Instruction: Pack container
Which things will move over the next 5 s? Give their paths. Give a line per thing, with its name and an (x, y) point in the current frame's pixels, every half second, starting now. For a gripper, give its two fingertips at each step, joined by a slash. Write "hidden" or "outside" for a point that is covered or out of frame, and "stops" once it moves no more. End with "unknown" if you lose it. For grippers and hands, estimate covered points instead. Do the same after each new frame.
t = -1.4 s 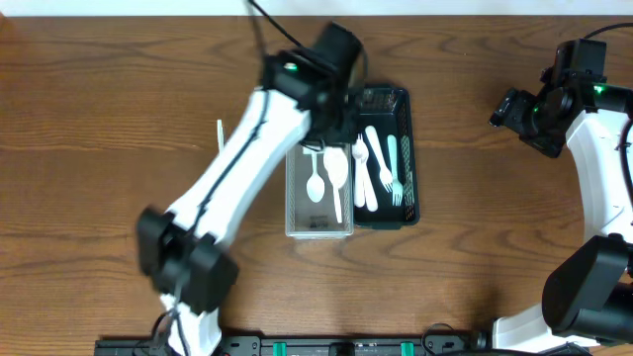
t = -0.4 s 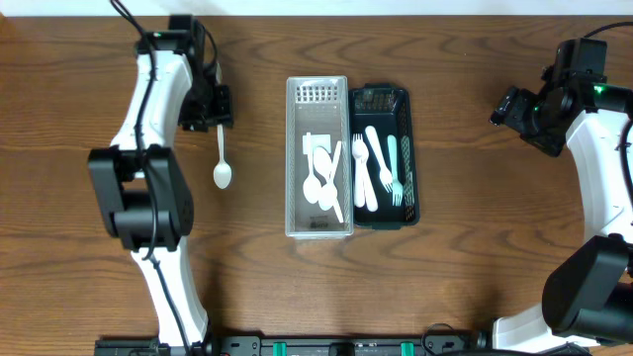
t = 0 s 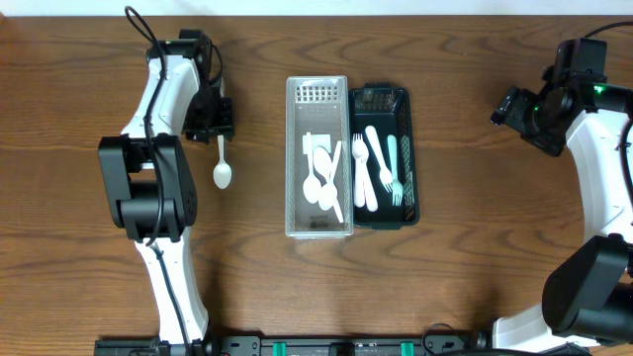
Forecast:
white plastic spoon: (222, 158) (240, 145) (258, 132) (278, 126) (305, 148) (327, 165) stops
robot's left gripper: (209, 141)/(230, 139) (213, 162)/(226, 161) (220, 173)/(221, 173) (301, 111)/(302, 111) (319, 143)/(342, 148) (255, 104)/(312, 115) (199, 101)/(269, 110) (140, 107)/(218, 112) (39, 202)/(125, 183) (94, 221)/(160, 203) (119, 222)/(174, 201)

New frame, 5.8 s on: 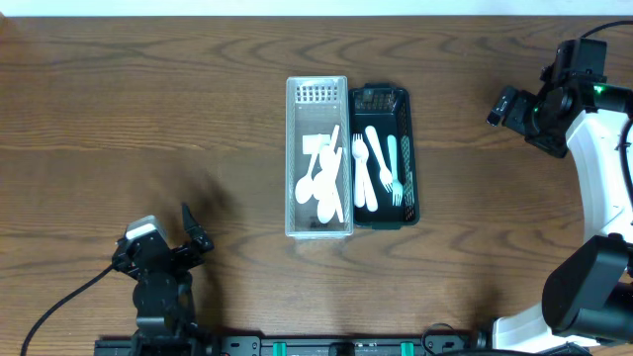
robot's right gripper: (493, 114)/(537, 137) (493, 114)/(537, 137) (493, 114)/(537, 138) (504, 112)/(551, 135) (546, 98)/(609, 123) (512, 185)/(566, 207) (500, 213)/(551, 232) (490, 214)/(537, 232) (485, 216)/(532, 233) stops

